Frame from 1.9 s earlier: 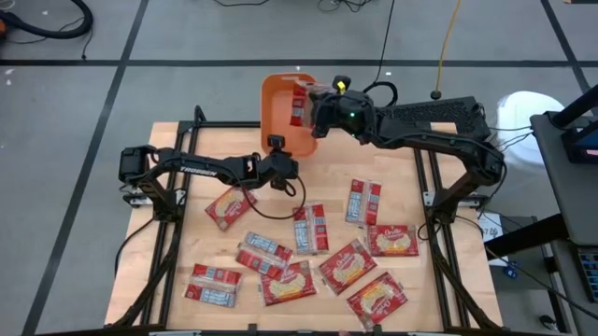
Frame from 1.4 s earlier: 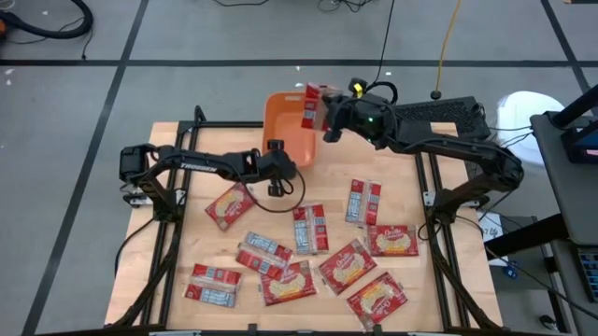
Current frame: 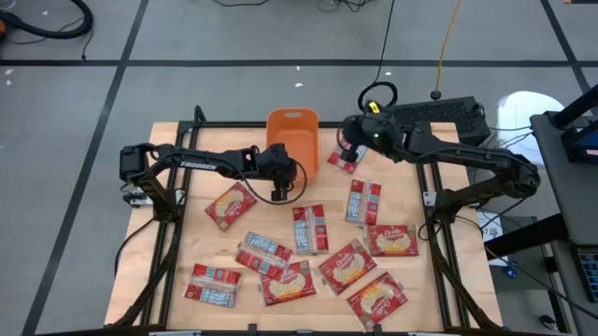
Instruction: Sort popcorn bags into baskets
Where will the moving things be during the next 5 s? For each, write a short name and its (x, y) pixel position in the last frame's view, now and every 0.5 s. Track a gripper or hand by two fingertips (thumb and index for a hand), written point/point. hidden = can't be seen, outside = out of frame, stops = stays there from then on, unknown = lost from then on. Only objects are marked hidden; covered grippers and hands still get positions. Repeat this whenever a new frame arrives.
red popcorn bag: (349, 153) (348, 152) (348, 151) (349, 151) (349, 150) (346, 151) (345, 158) (349, 165) (349, 164) (337, 151) (316, 150)
robot's left gripper: (293, 169)/(294, 179) (293, 161)/(295, 177) (293, 161)/(295, 182) (291, 155)/(293, 178) (292, 165)/(294, 188) (270, 165)/(275, 180) (296, 159)/(302, 175) (325, 153)/(330, 174) (338, 156)/(340, 169) (335, 149)/(335, 150) (309, 139)/(309, 140)
robot's right gripper: (341, 124)/(341, 124) (340, 144)/(341, 142) (342, 170)/(345, 161) (342, 172)/(346, 162) (344, 166)/(344, 165) (340, 159)/(340, 159) (347, 157)/(347, 157) (350, 160)/(350, 160) (349, 159)/(349, 159) (354, 143)/(355, 141) (346, 157)/(351, 145)

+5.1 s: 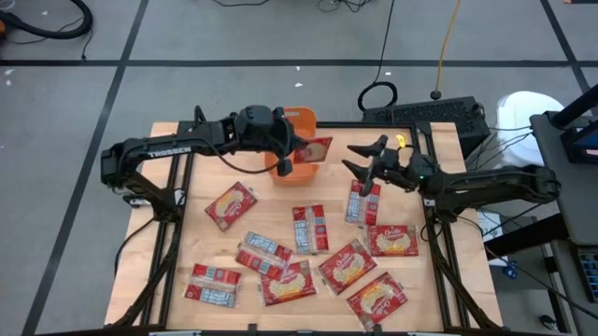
red popcorn bag: (311, 150) (311, 159) (311, 161) (317, 147) (317, 142) (319, 140) (319, 136) (302, 105) (294, 117) (296, 119) (297, 122)
human hand: outside outside outside outside outside outside outside outside (231, 330)/(225, 321) (238, 326)/(231, 317) (245, 322)/(238, 314)
robot's left gripper: (307, 142)/(307, 143) (308, 151)/(308, 152) (309, 151)/(309, 152) (287, 126)/(294, 146) (303, 138)/(306, 154) (308, 142)/(309, 149) (303, 139)/(304, 142) (283, 109)/(283, 111) (276, 119)/(276, 121) (272, 122)/(272, 124) (270, 126)/(270, 128)
robot's right gripper: (342, 160)/(347, 147) (317, 162)/(322, 149) (308, 158)/(308, 157) (314, 142)/(315, 140) (317, 138)/(318, 137) (320, 138)/(321, 136) (320, 140)/(321, 134) (326, 149)/(331, 137) (327, 156)/(332, 144) (329, 159)/(334, 147) (328, 161)/(333, 149)

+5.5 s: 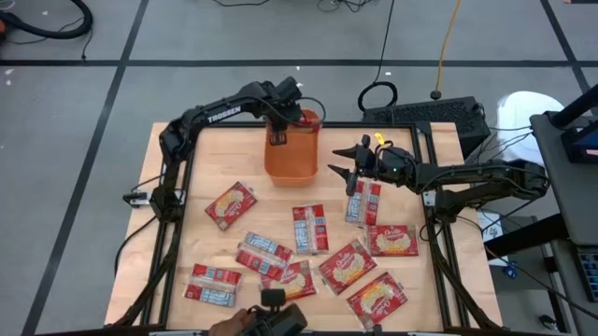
red popcorn bag: (299, 124) (297, 129) (295, 133) (292, 140) (292, 143) stops
human hand: (252, 318)/(244, 310) (253, 319)/(239, 311) (254, 319)/(235, 313) (252, 309)/(235, 310) (273, 322)/(258, 321) (280, 325)/(268, 322) (274, 317)/(263, 314) (276, 313)/(265, 310) (277, 318)/(265, 314) (276, 320)/(263, 316) (271, 317)/(259, 314)
robot's left gripper: (282, 125)/(282, 127) (279, 129)/(279, 131) (277, 132)/(278, 134) (278, 125)/(280, 134) (299, 132)/(299, 141) (308, 139)/(308, 143) (292, 127)/(292, 129) (308, 138)/(308, 140) (300, 132)/(300, 134) (297, 152)/(296, 154) (295, 143)/(295, 146)

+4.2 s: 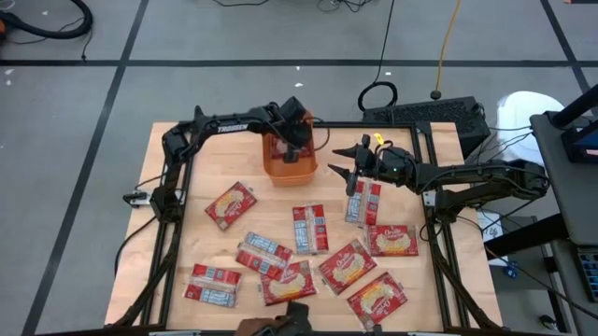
robot's left gripper: (305, 145)/(304, 147) (296, 150)/(296, 153) (295, 139)/(295, 142) (287, 143)/(288, 146) (271, 188)/(271, 191) (263, 170)/(264, 173) (273, 181)/(273, 184) (271, 175)/(272, 177) (277, 190)/(278, 193) (280, 199)/(280, 202) (281, 202)/(282, 205)
robot's right gripper: (328, 164)/(332, 152) (328, 164)/(332, 152) (328, 166)/(332, 153) (328, 172)/(332, 160) (326, 187)/(328, 176) (322, 194)/(323, 188) (324, 203)/(325, 197) (328, 202)/(329, 197) (348, 228)/(350, 221) (355, 231)/(357, 218) (350, 226)/(352, 214)

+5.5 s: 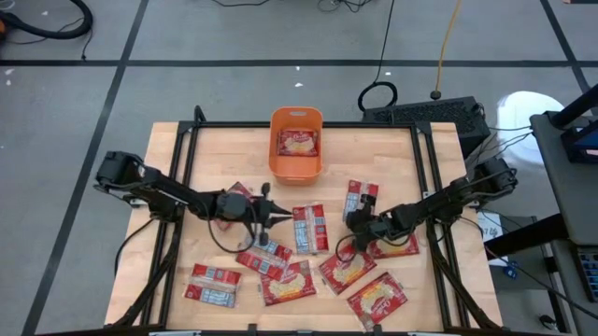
red popcorn bag: (360, 203) (349, 203) (342, 209) (336, 213) (334, 209) (311, 200) (291, 193) (288, 195) (290, 185) (292, 171) (294, 157)
robot's left gripper: (294, 214)/(294, 217) (320, 217)/(320, 228) (335, 211)/(335, 226) (335, 215)/(334, 219) (335, 210)/(335, 210) (304, 200)/(305, 201) (281, 195)/(281, 197) (282, 200)/(282, 202) (281, 198)/(281, 200) (281, 195)/(281, 196) (277, 168)/(283, 182)
robot's right gripper: (348, 219)/(349, 217) (337, 218)/(337, 218) (336, 224)/(336, 224) (336, 221)/(336, 221) (342, 199)/(344, 189) (347, 203)/(349, 189) (334, 197)/(338, 183) (308, 194)/(310, 179) (305, 203)/(304, 189) (296, 192)/(296, 190) (305, 162)/(305, 161)

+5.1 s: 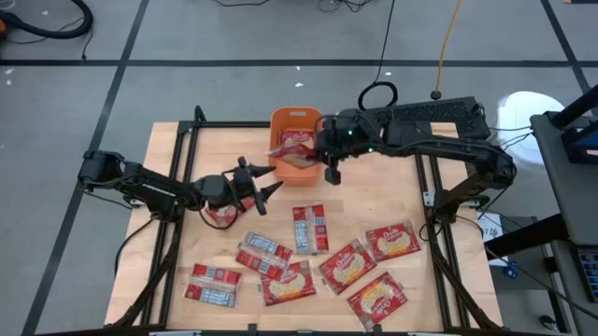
red popcorn bag: (294, 154) (295, 149) (295, 144) (296, 142) (295, 146) (294, 151) (294, 154) (294, 156) (293, 159) (293, 168) (293, 169)
robot's left gripper: (277, 169)/(283, 183) (278, 184)/(283, 196) (278, 188)/(282, 199) (277, 186)/(282, 198) (275, 192)/(279, 203) (272, 191)/(277, 202) (267, 183)/(273, 194) (265, 175)/(272, 185) (264, 171)/(271, 180) stops
robot's right gripper: (307, 158)/(307, 157) (312, 147)/(312, 146) (309, 146)/(309, 145) (310, 139)/(310, 138) (308, 147)/(308, 146) (309, 153)/(309, 152) (304, 156)/(304, 155) (304, 157)/(304, 156) (306, 160)/(306, 158) stops

